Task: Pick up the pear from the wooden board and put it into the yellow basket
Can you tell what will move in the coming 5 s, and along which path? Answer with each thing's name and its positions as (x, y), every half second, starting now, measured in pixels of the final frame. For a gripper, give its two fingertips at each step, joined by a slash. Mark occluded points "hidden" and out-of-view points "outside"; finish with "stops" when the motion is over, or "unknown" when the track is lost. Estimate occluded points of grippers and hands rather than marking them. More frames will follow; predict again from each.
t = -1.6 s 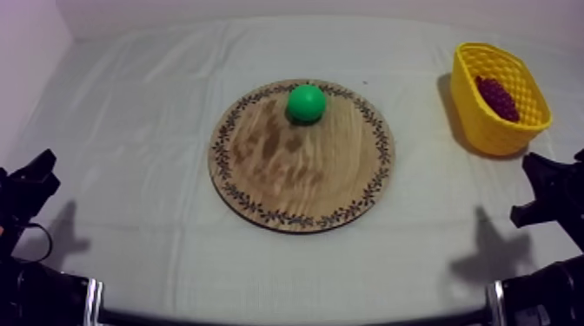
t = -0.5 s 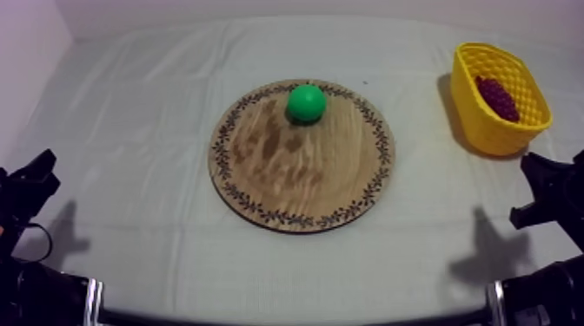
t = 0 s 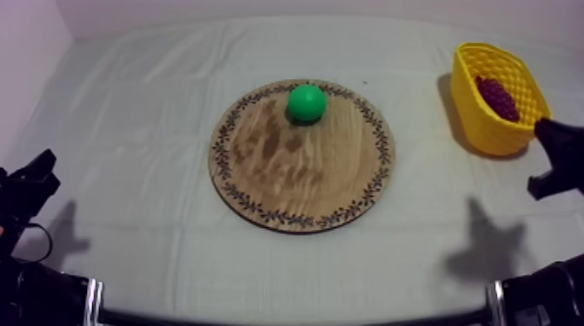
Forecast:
robot's right gripper: (542, 128)/(543, 127) (544, 28)/(545, 28) outside outside (380, 1)/outside (371, 37)/outside (355, 75)/(389, 30) (312, 106)/(343, 61) (291, 112)/(322, 71) (294, 115)/(324, 77) (298, 115)/(319, 88)

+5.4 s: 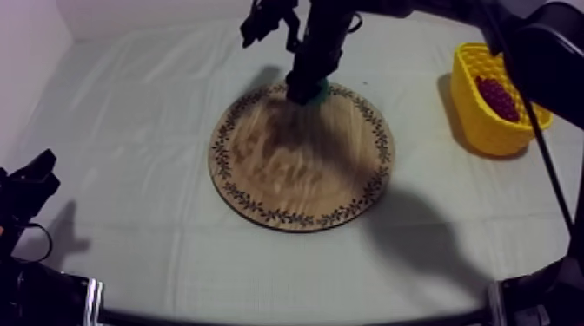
green round pear: (310, 87) (346, 30) (421, 0) (487, 24) (508, 67) (500, 105) (490, 125) stops
robot's right gripper: (302, 99)/(322, 73) (334, 41)/(359, 18) (407, 5)/outside (478, 21)/(510, 17) (502, 68)/(532, 65) (492, 86)/(535, 80) (505, 72)/(541, 69) (527, 71)/(538, 71) (533, 136)/(535, 136) (536, 163)/(539, 163) (533, 162)/(538, 160)

